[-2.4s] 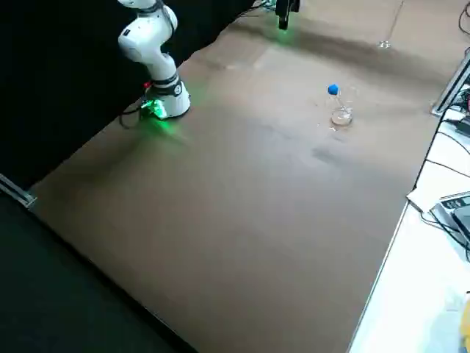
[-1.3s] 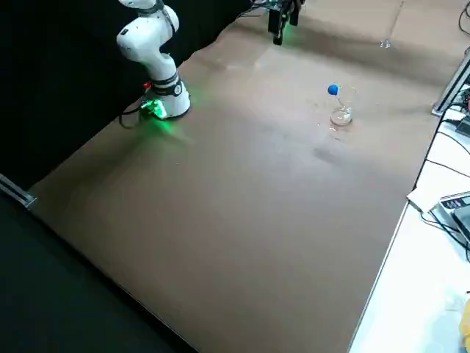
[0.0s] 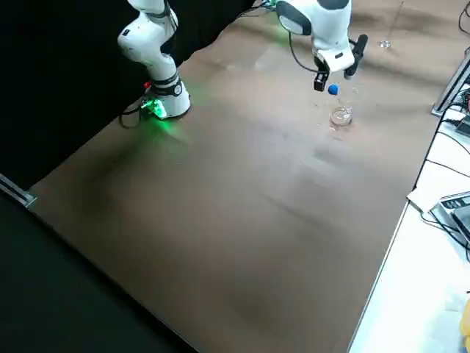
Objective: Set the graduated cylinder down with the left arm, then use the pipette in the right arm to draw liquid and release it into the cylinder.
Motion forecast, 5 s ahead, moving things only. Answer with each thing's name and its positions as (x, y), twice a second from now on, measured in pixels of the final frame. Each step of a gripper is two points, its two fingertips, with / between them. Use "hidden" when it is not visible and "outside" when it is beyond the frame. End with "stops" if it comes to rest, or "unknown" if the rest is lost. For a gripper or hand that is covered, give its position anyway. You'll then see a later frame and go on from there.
robot's left gripper: outside (391, 5)/(406, 12) (377, 18)/(392, 25) (378, 22)/(394, 28) (377, 26)/(394, 31) (379, 31)/(396, 36) (380, 32)/(394, 36) (381, 35)/(389, 37) (382, 36)/(388, 37) (383, 37)/(389, 38) (383, 41)/(389, 42)
robot's right gripper: (321, 88)/(328, 68) (323, 95)/(330, 80) (323, 97)/(330, 83) (327, 94)/(334, 80) (330, 90)/(334, 83) (332, 88)/(333, 84) (335, 84)/(336, 80) (332, 86)/(334, 82) (335, 79)/(336, 77) (334, 80)/(334, 78) (331, 80)/(332, 78)

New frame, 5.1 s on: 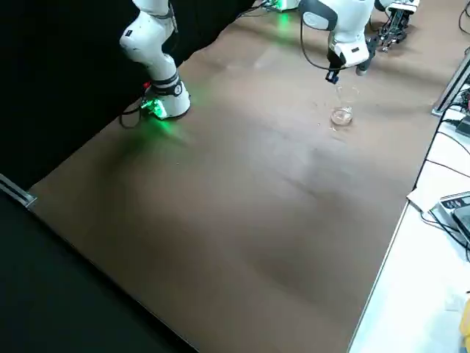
clear graduated cylinder: (391, 29) (384, 38) (376, 47) (368, 53) (364, 56) stops
robot's left gripper: (383, 41)/(389, 42) (383, 45)/(389, 46) (367, 61)/(374, 63) (359, 66)/(367, 67) (354, 70)/(361, 72) (350, 70)/(363, 73) (351, 68)/(370, 72) (369, 63)/(388, 66) (384, 41)/(403, 47) (392, 10)/(409, 18) outside
robot's right gripper: (331, 80)/(332, 78) (333, 79)/(334, 77) (333, 80)/(334, 78) (331, 81)/(332, 80) (331, 81)/(331, 80) (331, 83)/(332, 81) (332, 84)/(333, 81) (332, 85)/(333, 82) (333, 82)/(335, 79) (333, 81)/(335, 78) (336, 75)/(339, 72)

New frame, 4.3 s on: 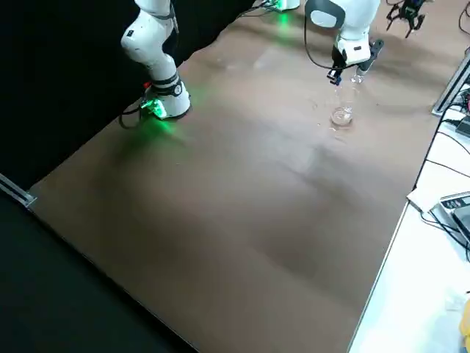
glass pipette with blue bulb: (339, 92) (340, 88) (342, 84) (342, 78) (343, 72) (343, 66) (344, 57) (347, 47) (351, 36) (356, 25) (362, 15)
robot's left gripper: (389, 24)/(407, 31) outside outside outside outside outside outside outside outside stops
robot's right gripper: (333, 82)/(335, 78) (337, 76)/(339, 73) (336, 73)/(339, 69) (335, 72)/(338, 68) (337, 64)/(340, 60) (336, 56)/(339, 52) (336, 51)/(339, 47) (339, 40)/(342, 35) (344, 27)/(348, 21) (348, 13)/(352, 7) (351, 6)/outside

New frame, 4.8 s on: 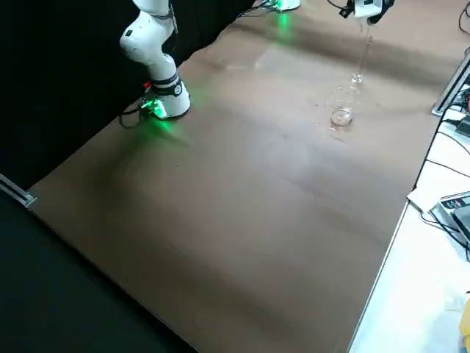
glass pipette with blue bulb: (359, 18) (366, 10) (371, 3) (371, 3) stops
robot's right gripper: (350, 8)/(354, 2) (354, 2)/outside outside outside outside outside outside outside stops

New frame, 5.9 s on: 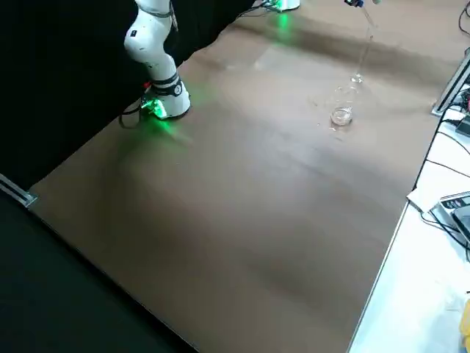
glass pipette with blue bulb: (364, 12) (359, 33) (353, 55) (346, 69) (338, 84) (341, 85) (344, 87) (345, 90) (340, 96) stops
robot's right gripper: (354, 4)/(356, 2) (353, 14)/(354, 13) (345, 44)/(346, 42) (335, 62)/(337, 61) (332, 73)/(333, 72) (332, 78)/(333, 76) (332, 77)/(334, 73) (341, 76)/(343, 72) (341, 77)/(344, 71) (341, 77)/(345, 70) (337, 65)/(342, 57)

